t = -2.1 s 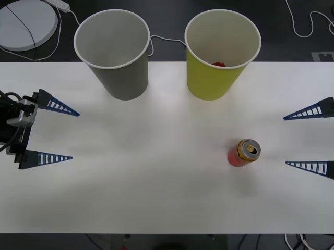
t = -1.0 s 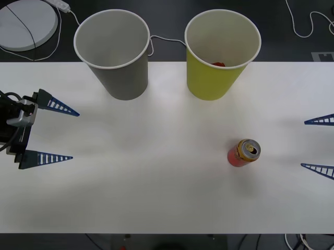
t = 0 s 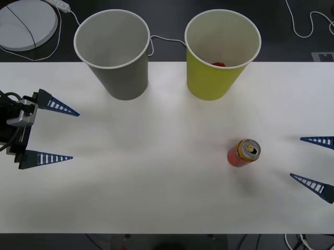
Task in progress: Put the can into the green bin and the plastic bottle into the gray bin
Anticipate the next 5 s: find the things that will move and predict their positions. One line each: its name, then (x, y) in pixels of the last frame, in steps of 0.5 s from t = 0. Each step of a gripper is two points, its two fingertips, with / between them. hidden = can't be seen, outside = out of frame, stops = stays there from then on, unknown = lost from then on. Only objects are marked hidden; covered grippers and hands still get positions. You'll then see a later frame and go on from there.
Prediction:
red and gold soda can: (244, 153) (244, 153) (244, 153) (244, 153) (244, 153) (242, 153) (243, 152) (252, 149) (267, 143) (282, 130) (294, 105)
robot's right gripper: (292, 175)/(301, 141) (273, 175)/(285, 145) (256, 174)/(270, 146) (242, 173)/(255, 145) (229, 168)/(243, 141) (226, 163)/(237, 142) (230, 155)/(233, 149) (238, 152)/(240, 145) (254, 147)/(257, 139) (271, 143)/(274, 135) (288, 118)/(293, 111)

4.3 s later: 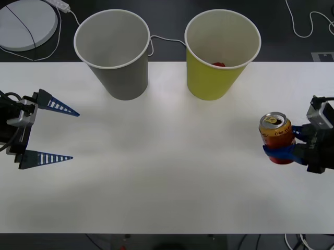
red and gold soda can: (278, 138) (290, 113) (303, 89) (291, 63) (262, 36) (240, 24) (232, 23) (222, 48) (219, 68) (222, 68) (222, 68)
robot's right gripper: (264, 144)/(268, 137) (284, 132)/(288, 125) (294, 102)/(299, 95) (282, 69)/(287, 62) (252, 40)/(257, 35) (228, 36)/(233, 31) (223, 35)/(228, 29) (218, 42)/(235, 21) (242, 36)/(258, 8) (282, 69)/(286, 31) (307, 112)/(305, 67)

